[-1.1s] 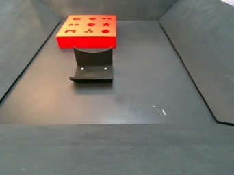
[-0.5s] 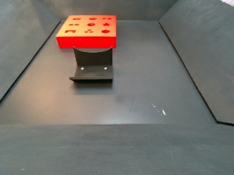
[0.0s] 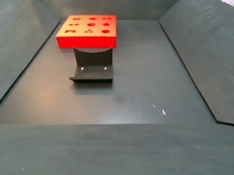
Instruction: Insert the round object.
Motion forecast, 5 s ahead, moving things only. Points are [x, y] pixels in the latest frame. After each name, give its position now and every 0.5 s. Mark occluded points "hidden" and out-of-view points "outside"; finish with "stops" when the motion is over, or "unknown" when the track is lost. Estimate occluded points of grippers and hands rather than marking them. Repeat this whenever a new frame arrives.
green cylindrical peg: hidden hidden hidden hidden [99, 0] hidden hidden [86, 5] [88, 9] [89, 11] [90, 13]

